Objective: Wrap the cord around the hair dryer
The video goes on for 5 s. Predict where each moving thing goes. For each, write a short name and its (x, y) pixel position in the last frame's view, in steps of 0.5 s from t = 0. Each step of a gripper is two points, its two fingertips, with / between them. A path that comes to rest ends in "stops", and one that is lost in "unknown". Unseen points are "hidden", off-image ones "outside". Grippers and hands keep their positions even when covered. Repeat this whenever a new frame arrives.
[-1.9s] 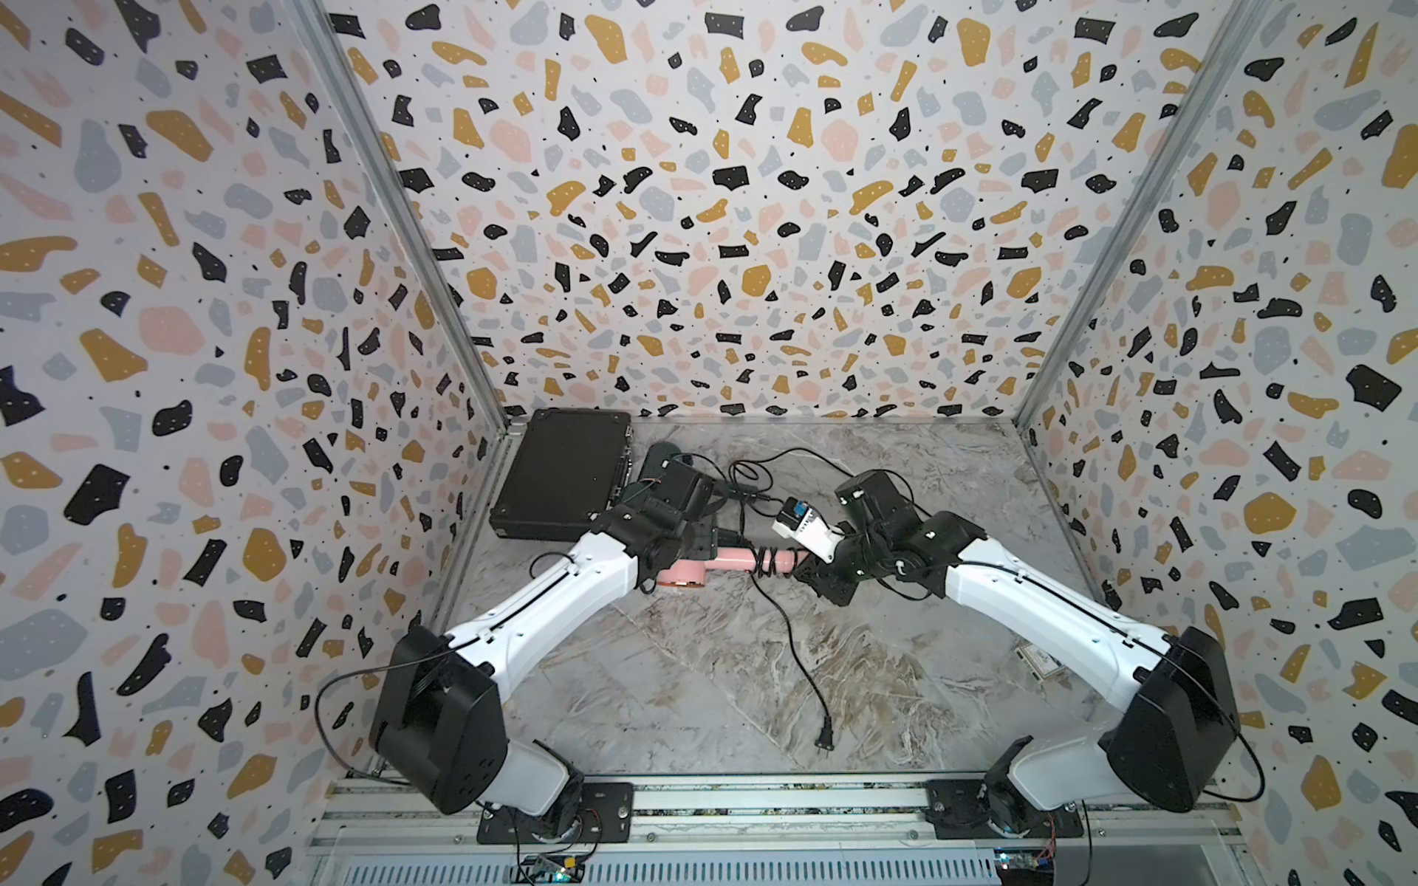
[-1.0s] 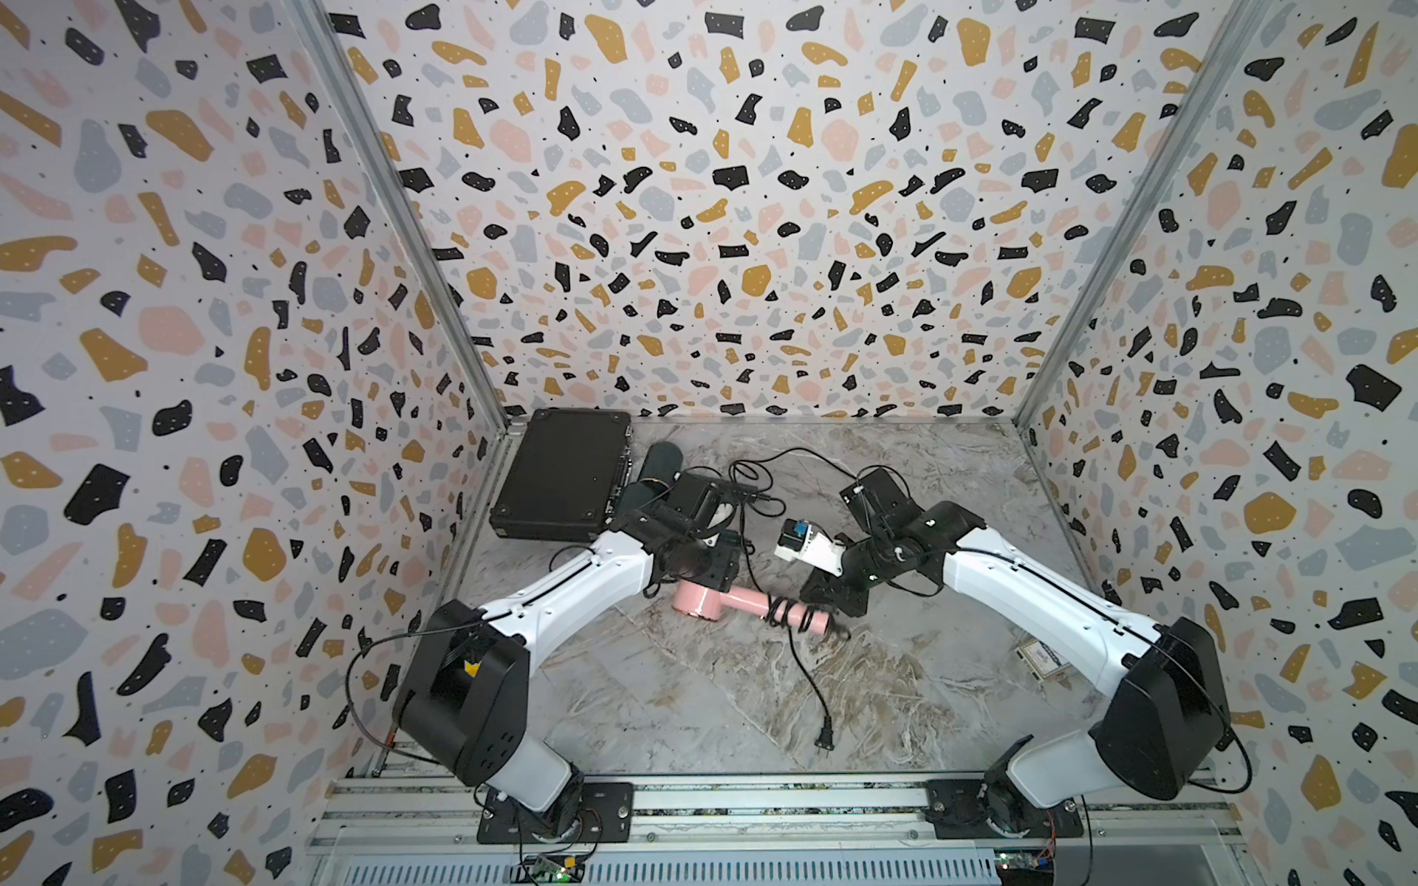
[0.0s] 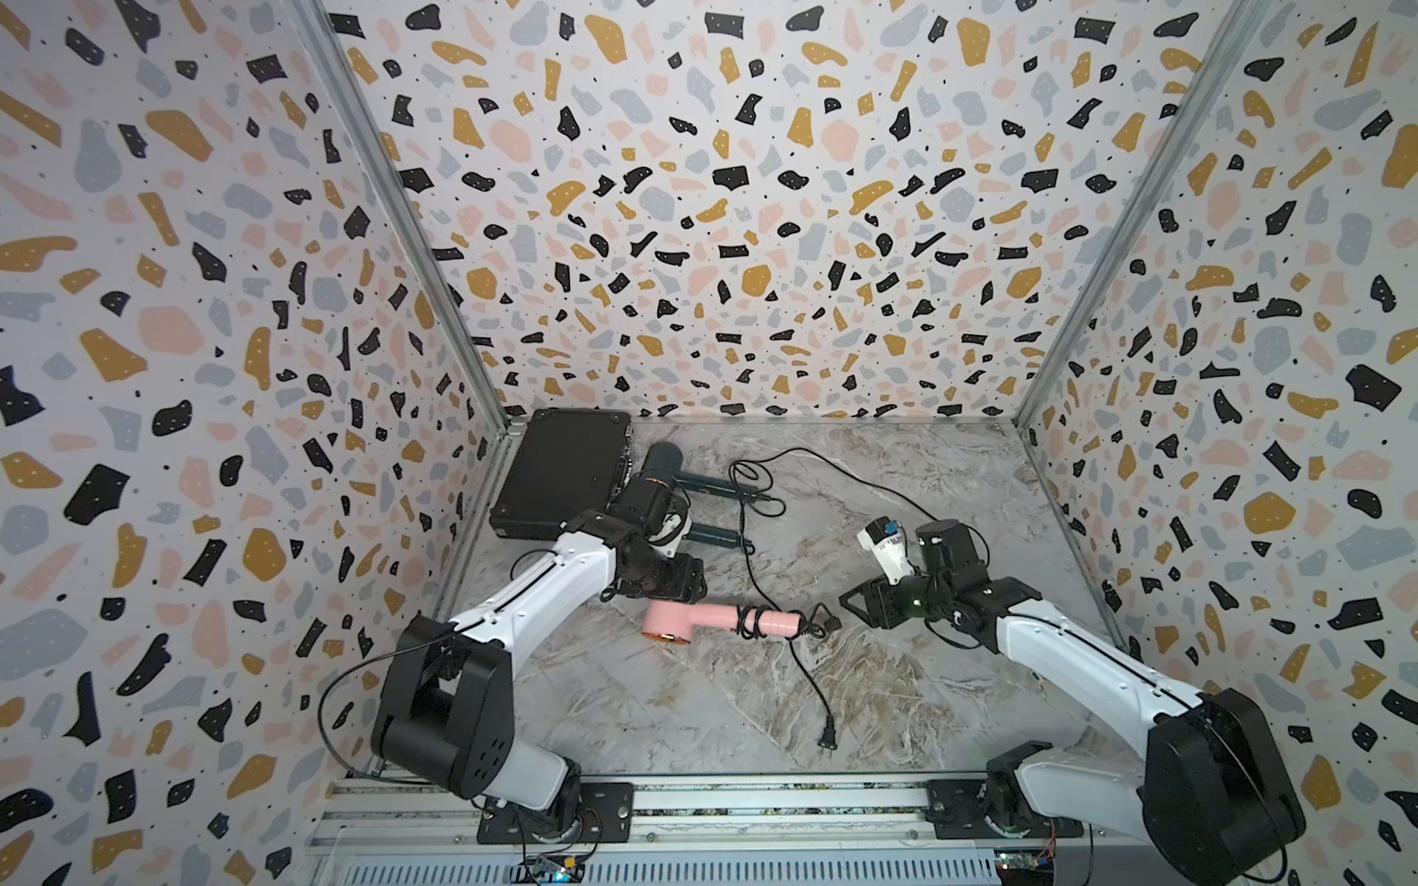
pink hair dryer: (716, 620) (716, 619) (718, 616) (729, 590) (720, 585) (718, 565) (722, 538) (725, 518) (720, 525) (711, 553) (719, 594)
left gripper: (662, 605)/(696, 607) (666, 603)/(699, 605) (669, 600)/(702, 602) (681, 583)/(709, 574) (673, 579)/(700, 568) (669, 565)/(695, 552) (672, 551)/(694, 533) (678, 542)/(695, 522) (672, 546)/(692, 528) (660, 557)/(688, 548) (666, 577)/(699, 576)
right gripper: (840, 605)/(844, 596) (831, 626)/(834, 617) (820, 618)/(822, 609) (832, 600)/(834, 591) (843, 581)/(846, 572) (853, 577)/(858, 569) (839, 585)/(844, 576) (809, 589)/(814, 581) (785, 586)/(791, 577) (768, 565)/(776, 556) (753, 533)/(760, 524)

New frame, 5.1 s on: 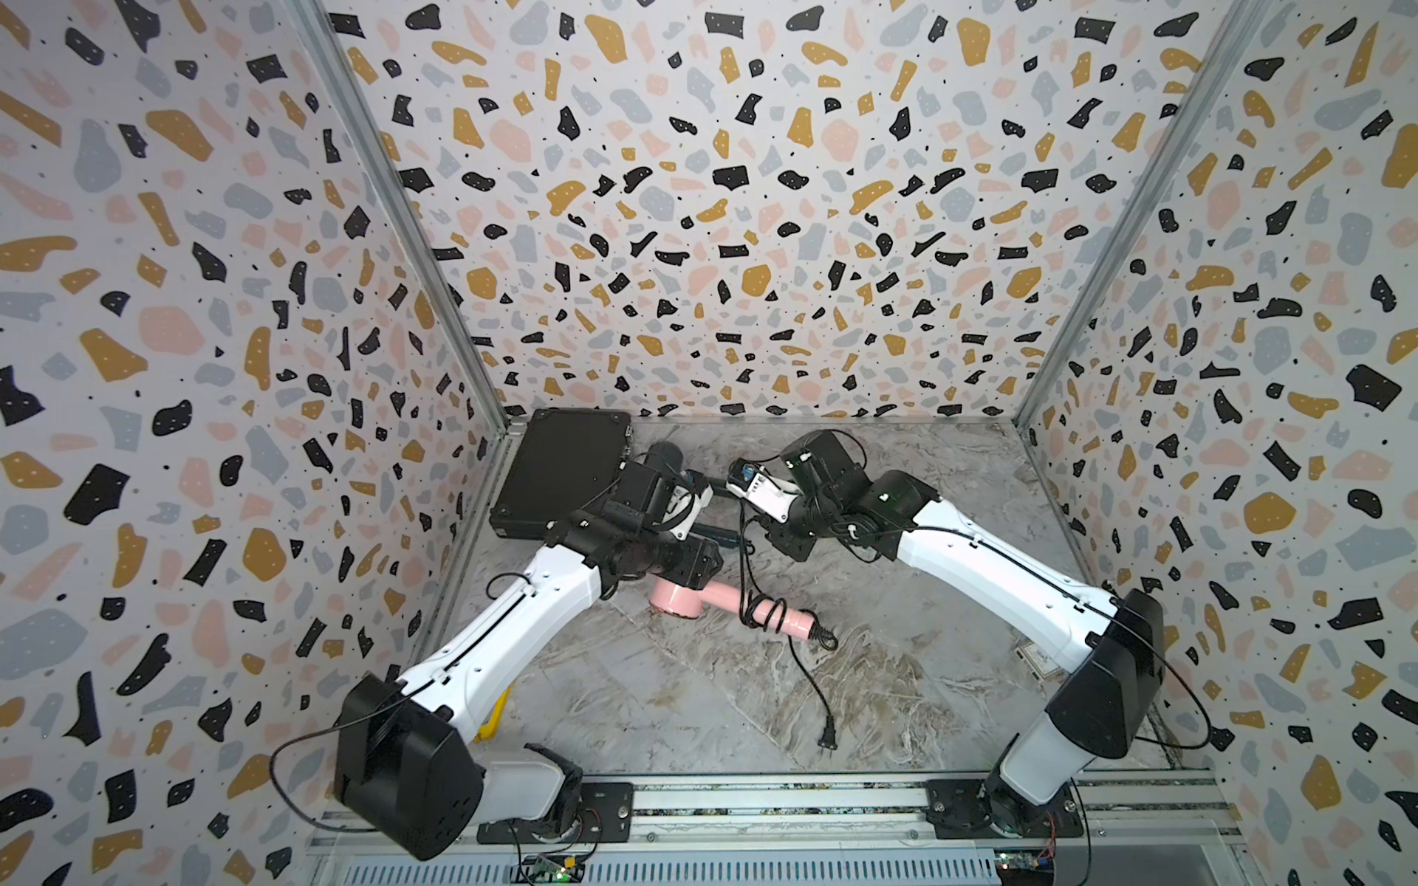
pink hair dryer: (727, 605) (720, 565) (703, 547) (685, 542) (677, 545) (716, 533) (726, 584) (734, 606) (737, 611) (740, 611) (742, 600)
left gripper: (674, 583)/(707, 583) (678, 563)/(689, 534) (655, 564)/(671, 540) (632, 567)/(650, 546) (625, 561)/(651, 545) (658, 533)/(684, 524) (675, 564)/(709, 557) (690, 579)/(726, 572) stops
right gripper: (751, 525)/(758, 516) (769, 536)/(776, 527) (770, 548)/(776, 539) (773, 572)/(777, 563) (789, 578)/(793, 569) (808, 570)/(824, 550) (804, 557)/(809, 527) (777, 573)/(785, 533) (762, 583)/(768, 543) (746, 579)/(748, 557) (742, 575)/(744, 564)

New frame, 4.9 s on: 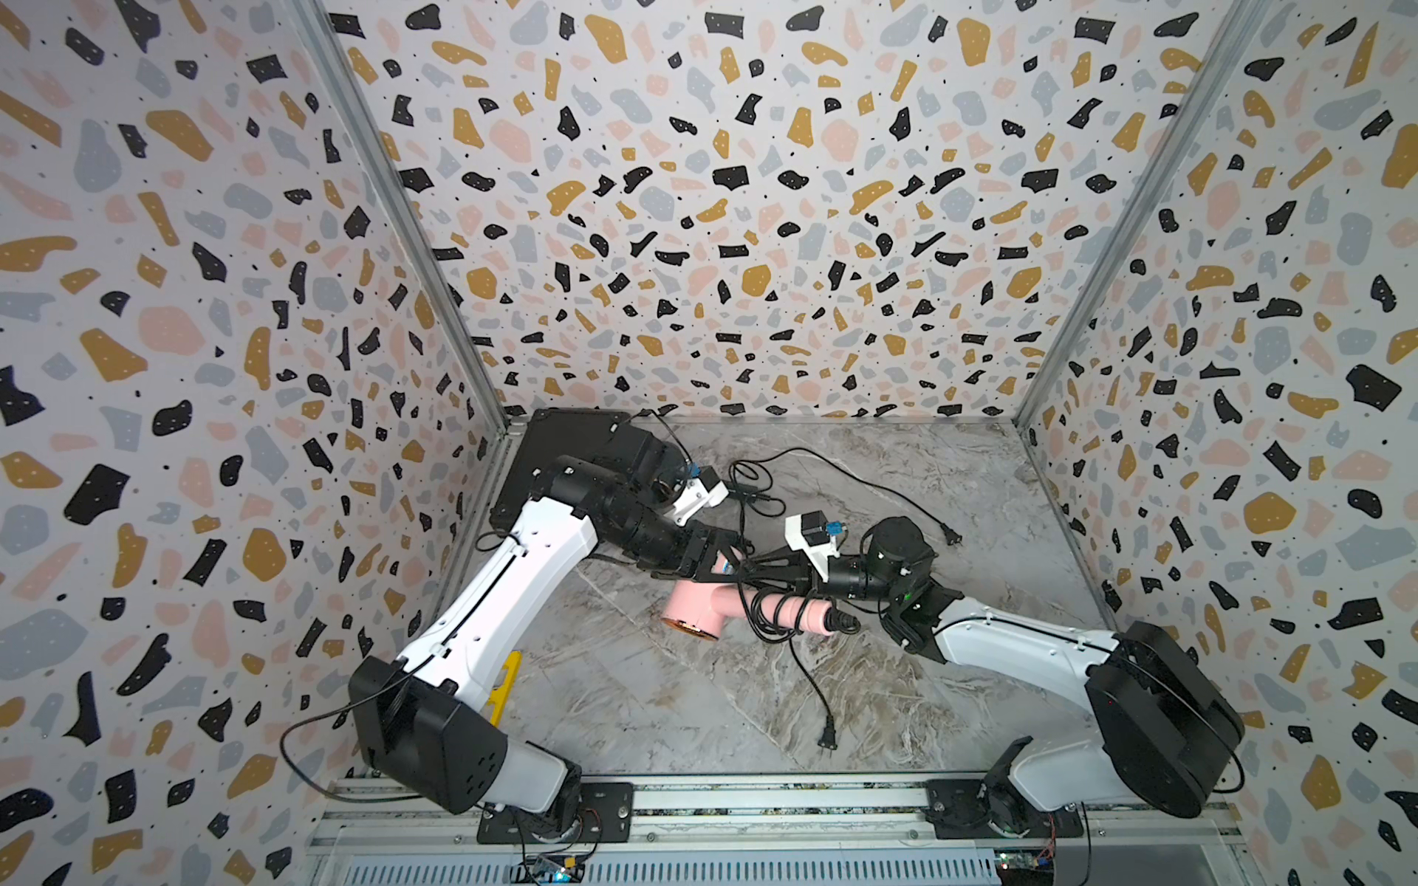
pink hair dryer: (742, 609) (742, 564) (739, 529) (739, 530) (783, 526) (819, 531) (832, 538) stops
left gripper: (700, 580)/(733, 574) (693, 562)/(717, 547) (683, 549)/(702, 526) (686, 538)/(713, 527) (739, 519)/(771, 518) (778, 515)/(812, 518) (792, 518)/(826, 522) (797, 515)/(834, 521) (810, 487)/(835, 478) (724, 482)/(747, 467) (661, 493)/(689, 484)
right gripper: (738, 576)/(740, 565) (759, 573)/(762, 561) (778, 569)/(782, 556) (795, 560)/(801, 550) (840, 552)/(845, 540) (873, 552)/(877, 539) (886, 558)/(890, 545) (893, 558)/(898, 545) (897, 563)/(901, 548) (883, 547)/(886, 530) (868, 566)/(876, 547)

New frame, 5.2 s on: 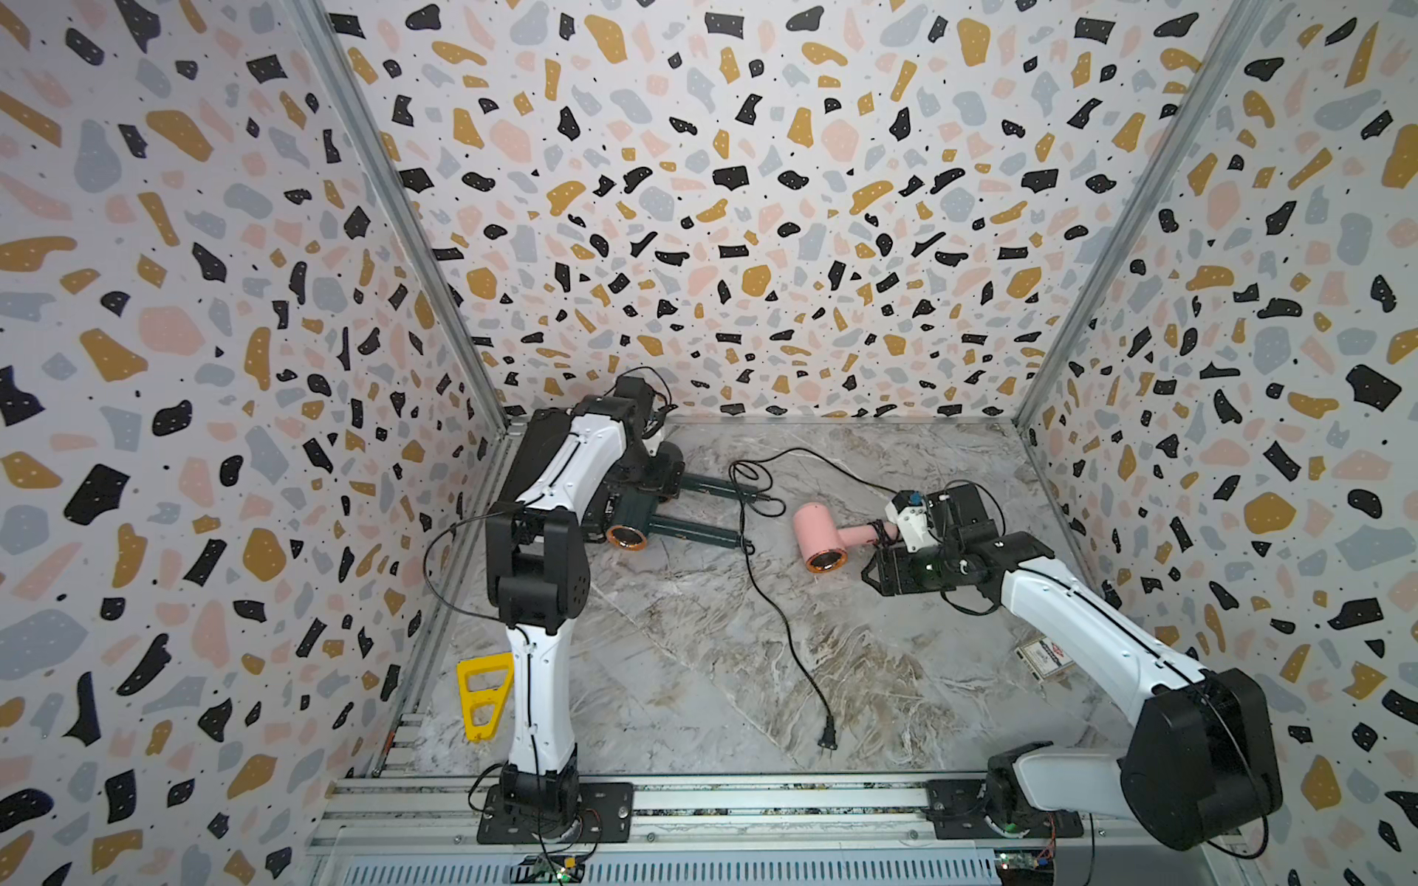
dark green hair dryer: (662, 523) (668, 527) (669, 534) (656, 538) (631, 526) (626, 528) (618, 532) (552, 513) (526, 483) (579, 478) (614, 469)
left gripper: (640, 498)/(671, 492) (631, 509)/(664, 505) (625, 518)/(659, 515) (613, 519)/(648, 518) (588, 504)/(623, 506) (580, 506)/(615, 509) (567, 509)/(603, 512) (495, 521)/(523, 501) (477, 507)/(500, 481) (526, 498)/(550, 473) (553, 486)/(579, 462)
right gripper: (862, 578)/(873, 558) (859, 583)/(870, 563) (858, 586)/(869, 566) (856, 587)/(868, 567) (814, 590)/(827, 572) (789, 582)/(799, 568) (846, 525)/(853, 516) (926, 575)/(929, 564) (943, 587)/(946, 575) (912, 577)/(914, 566) (872, 567)/(883, 551)

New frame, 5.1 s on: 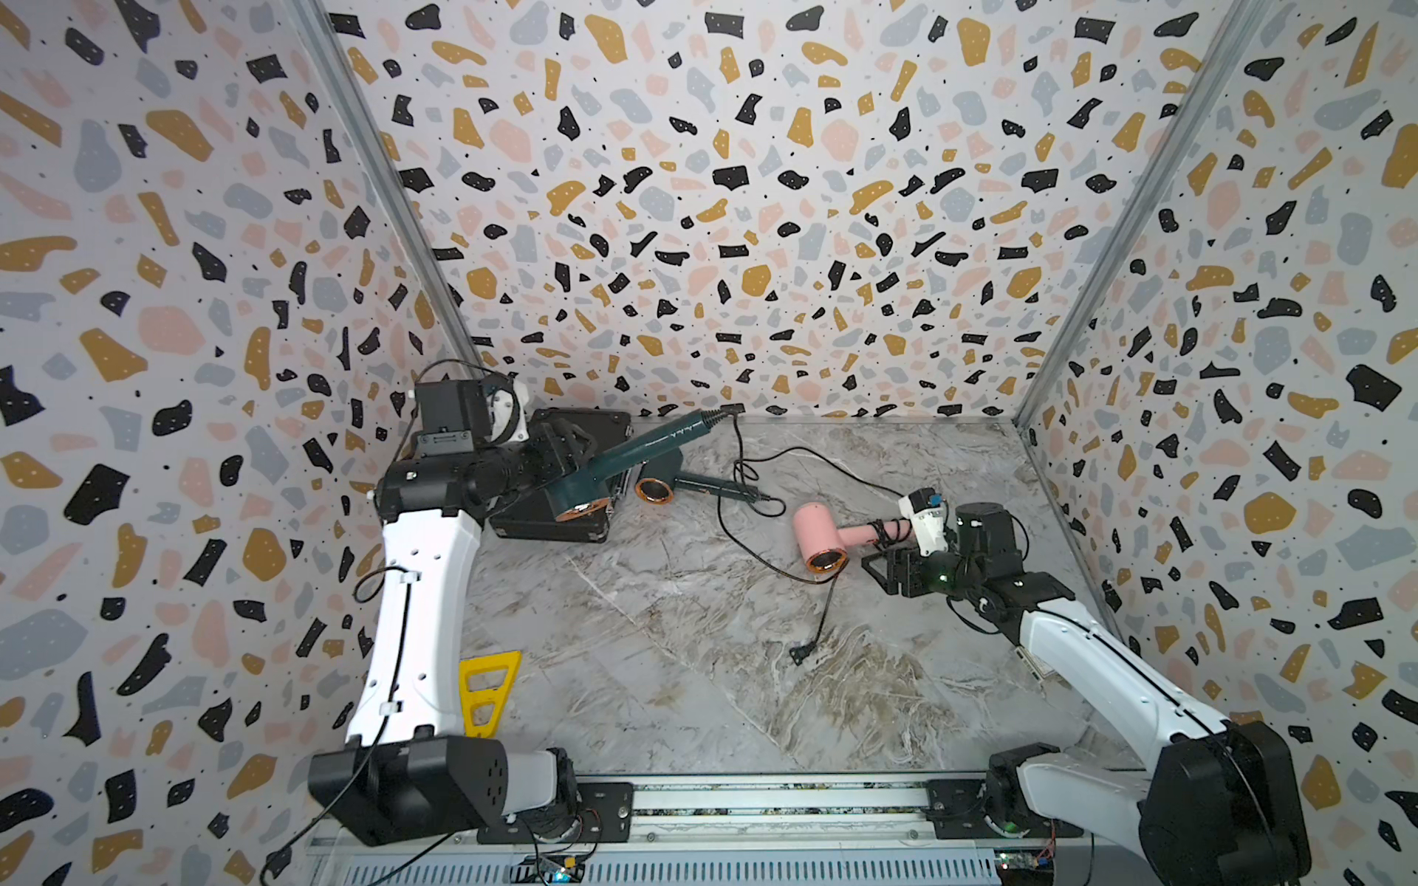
dark green hair dryer: (620, 465) (629, 450) (636, 445) (640, 436) (645, 432) (649, 434) (651, 463) (657, 503) (699, 539) (703, 509) (682, 485)
left gripper: (556, 483)/(583, 459) (561, 470)/(587, 442) (569, 466)/(595, 438) (572, 461)/(596, 434) (576, 459)/(600, 432) (583, 461)/(605, 434) (589, 482)/(615, 461) (600, 507)/(632, 496) (644, 525)/(679, 520) (651, 507)/(671, 489) (632, 492)/(644, 469)
right gripper: (862, 565)/(875, 547) (807, 564)/(828, 545) (773, 578)/(795, 558) (762, 600)/(784, 580) (764, 571)/(787, 560) (758, 545)/(778, 538) (789, 566)/(799, 558) (813, 591)/(822, 582) (812, 541)/(821, 532) (829, 532)/(838, 523) (833, 540)/(842, 531)

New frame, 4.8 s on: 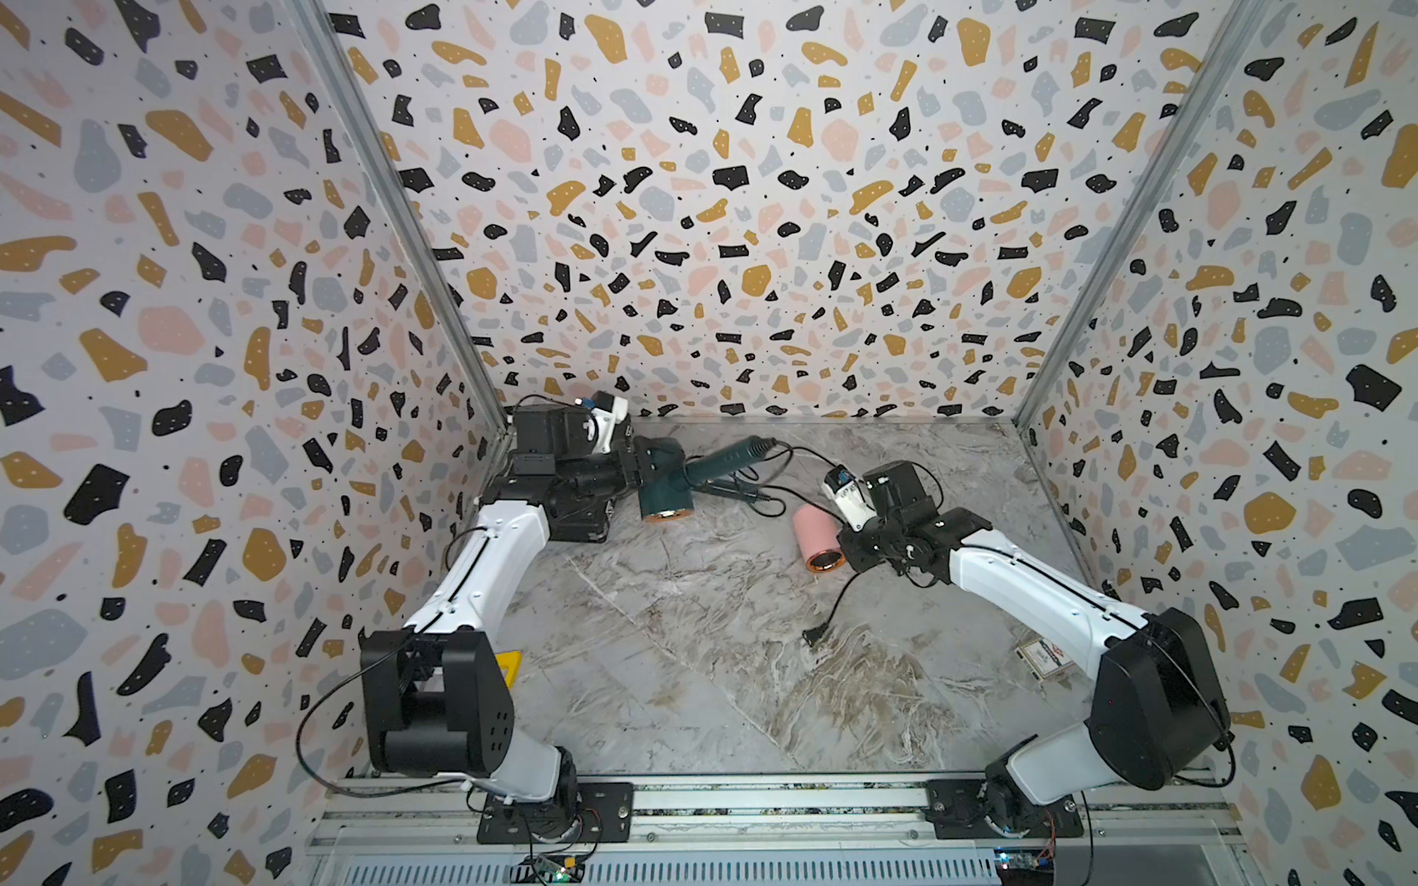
dark green hair dryer: (691, 474) (671, 497) (650, 521) (696, 537) (685, 476) (627, 483) (619, 504) (636, 516) (683, 541) (721, 545) (662, 489)
left gripper: (642, 485)/(649, 456) (619, 500)/(637, 484) (596, 514)/(626, 511) (643, 527)/(670, 518) (631, 492)/(638, 459) (578, 507)/(598, 483) (560, 524)/(586, 508) (581, 516)/(614, 512) (630, 530)/(662, 524) (672, 533)/(699, 518) (611, 503)/(626, 479)
right gripper: (840, 545)/(849, 536) (826, 535)/(835, 526) (812, 525)/(821, 516) (809, 503)/(818, 494) (820, 536)/(829, 527) (829, 558)/(837, 549) (831, 569)/(840, 560) (837, 552)/(846, 543) (826, 511)/(835, 503) (839, 493)/(848, 484) (852, 546)/(861, 537)

